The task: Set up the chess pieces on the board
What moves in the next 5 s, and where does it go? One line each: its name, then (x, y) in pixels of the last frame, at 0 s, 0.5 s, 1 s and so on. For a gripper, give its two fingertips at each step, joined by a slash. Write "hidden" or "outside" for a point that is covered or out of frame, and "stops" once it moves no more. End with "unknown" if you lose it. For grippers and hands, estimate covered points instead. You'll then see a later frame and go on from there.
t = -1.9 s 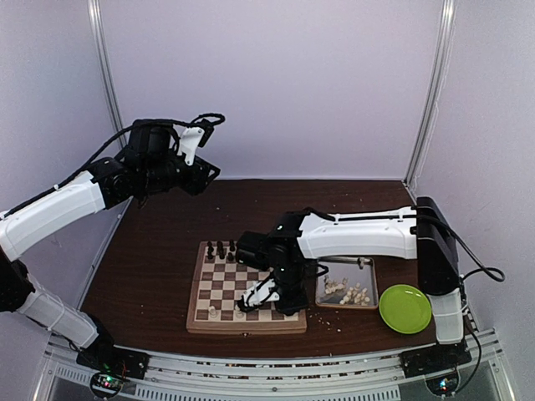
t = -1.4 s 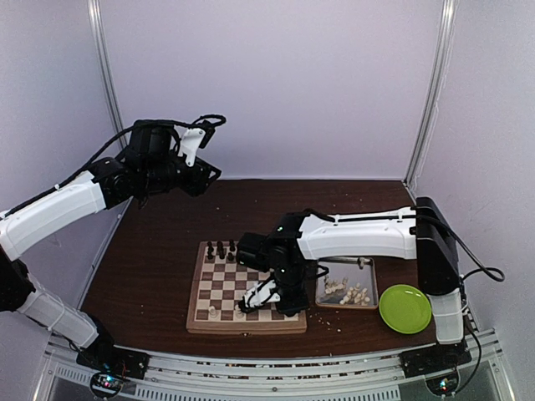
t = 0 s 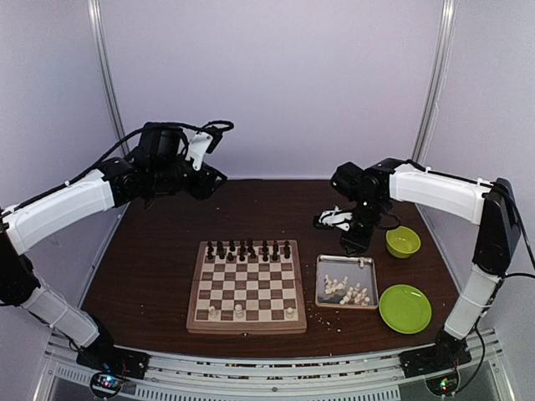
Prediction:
white chess pawn: (361, 262) (361, 263) (361, 263) (355, 261) hidden hidden (346, 259) hidden hidden hidden hidden
robot's left gripper: (213, 172)/(225, 180) (215, 176)/(228, 184) (216, 176)/(230, 185) (218, 178)/(232, 187) (218, 179)/(234, 188) stops
robot's right gripper: (346, 256)/(349, 248) (360, 266)/(364, 261) (362, 267)/(366, 262) (356, 265)/(361, 258) (347, 267)/(352, 259) (346, 268)/(351, 260) (354, 245)/(352, 236) (355, 251)/(349, 245) (350, 257)/(343, 252) stops

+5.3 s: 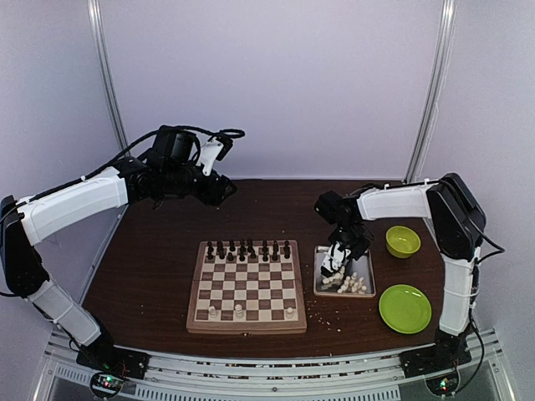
white chess pawn: hidden hidden hidden (352, 251) hidden hidden hidden (327, 236) (324, 257) hidden hidden
robot's left gripper: (220, 180)/(235, 189) (220, 180)/(236, 190) (220, 183)/(235, 192) (220, 184)/(235, 194) (221, 188)/(237, 197) (222, 187)/(238, 196) (222, 187)/(238, 196) (248, 216)/(256, 237) (292, 243)/(290, 271) (313, 256)/(308, 280) (323, 266)/(318, 283)
robot's right gripper: (352, 255)/(347, 252) (357, 267)/(354, 263) (351, 241)/(351, 231) (350, 251)/(359, 245) (350, 255)/(357, 252) (350, 253)/(357, 250) (345, 252)/(348, 251) (331, 236)/(333, 236) (328, 266)/(328, 266) (326, 282)/(325, 281) (325, 282)/(324, 281)

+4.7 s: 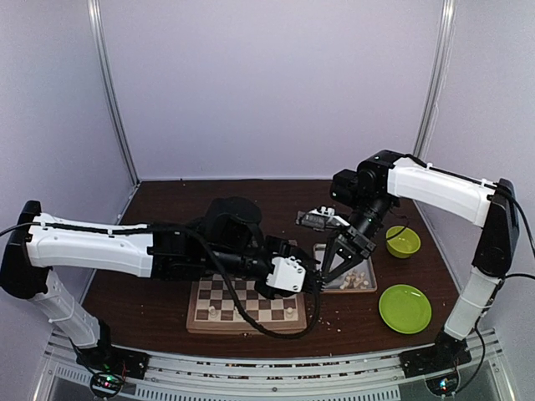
white chess pawn: hidden hidden hidden hidden hidden (294, 236) (301, 248) hidden hidden hidden hidden
robot's left gripper: (318, 262)/(313, 284) (323, 267)/(320, 282) (323, 269)/(322, 277) (302, 248)/(304, 254) (295, 241)/(299, 246) (290, 237)/(293, 239) (298, 251)/(299, 253) (303, 249)/(303, 250) (304, 248)/(304, 249) (304, 249)/(304, 249) (284, 243)/(285, 242)
robot's right gripper: (324, 281)/(323, 281) (325, 282)/(324, 282) (326, 280)/(325, 279) (333, 238)/(326, 240) (342, 206)/(360, 188) (334, 224)/(338, 203) (322, 246)/(320, 231) (314, 257)/(310, 241) (309, 253)/(306, 242) (306, 252)/(305, 246) (306, 252)/(305, 248)

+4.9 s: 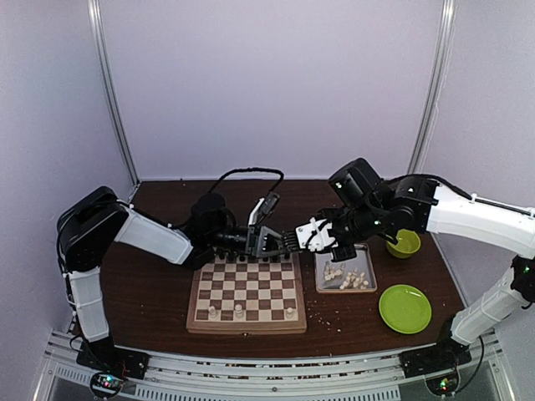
white chess pawn: hidden (295, 264) (291, 293) (290, 299) (290, 302) stops
white chess bishop: (343, 267) (343, 267) (343, 267) (343, 267) (343, 267) (343, 267) (343, 267) hidden (343, 267) (343, 266) (346, 257)
tall white chess king: (334, 275) (334, 275) (334, 275) (334, 275) (334, 275) (334, 275) (334, 275) (334, 275) (334, 275) (334, 274) (342, 267)
robot's left gripper: (296, 247)/(295, 246) (217, 153)/(241, 167) (155, 173)/(180, 174) (152, 158)/(176, 160) (153, 160)/(178, 161) (155, 161)/(179, 162) (156, 162)/(180, 164) (154, 161)/(180, 163) (156, 146)/(189, 155) (191, 172)/(208, 181) (231, 193)/(242, 205)
robot's right gripper: (305, 251)/(304, 247) (299, 267)/(298, 263) (294, 295)/(294, 292) (295, 299)/(294, 296) (294, 301)/(293, 298) (294, 304)/(293, 299) (298, 306)/(295, 296) (328, 264)/(329, 252) (341, 264)/(343, 254) (342, 269)/(344, 264) (350, 262)/(351, 259)

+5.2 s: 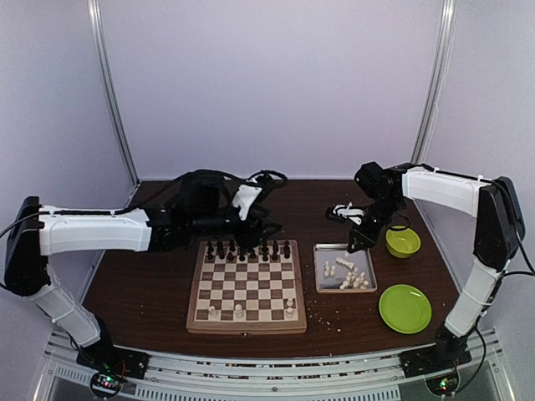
white chess bishop: (348, 252) (342, 248) (324, 247) (283, 277) (265, 305) hidden hidden hidden (263, 312) stops
tall white chess king: (345, 263) (359, 251) (359, 250) (359, 250) hidden hidden hidden hidden (359, 250) stops
robot's left gripper: (269, 213)/(280, 227) (313, 236)/(325, 248) (259, 167)/(275, 180) (175, 151)/(193, 158) (159, 139)/(177, 145) (159, 141)/(178, 147) (159, 141)/(178, 147) (161, 142)/(179, 148) (165, 144)/(183, 151) (170, 148)/(187, 154) (172, 149)/(189, 156)
robot's right gripper: (350, 251)/(351, 248) (345, 247)/(346, 245) (326, 246)/(327, 243) (281, 275)/(280, 271) (268, 310)/(267, 306) (267, 312)/(266, 309) (265, 314)/(264, 310) (267, 314)/(264, 303) (322, 247)/(324, 238) (362, 252)/(365, 246) (362, 256)/(365, 249)

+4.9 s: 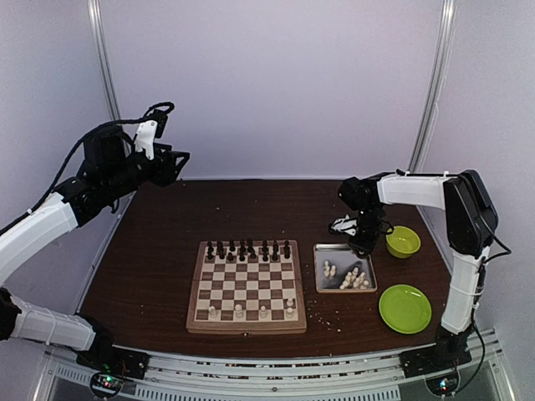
tall white chess king: (359, 251) (359, 251) (359, 251) (359, 255) (359, 254) (354, 249) (342, 242) (338, 242) stops
robot's left gripper: (172, 149)/(189, 156) (172, 149)/(189, 156) (173, 150)/(190, 156) (174, 150)/(191, 157) (175, 151)/(192, 158) (230, 185)/(241, 197) (285, 218)/(293, 224) (316, 231)/(321, 233) (330, 230)/(335, 233) (333, 237)/(336, 239) (333, 239)/(336, 240)
robot's right gripper: (361, 256)/(365, 250) (361, 254)/(365, 247) (362, 256)/(366, 250) (365, 260)/(368, 254) (367, 262)/(368, 258) (358, 243)/(360, 240) (345, 247)/(347, 244) (340, 249)/(341, 246) stops

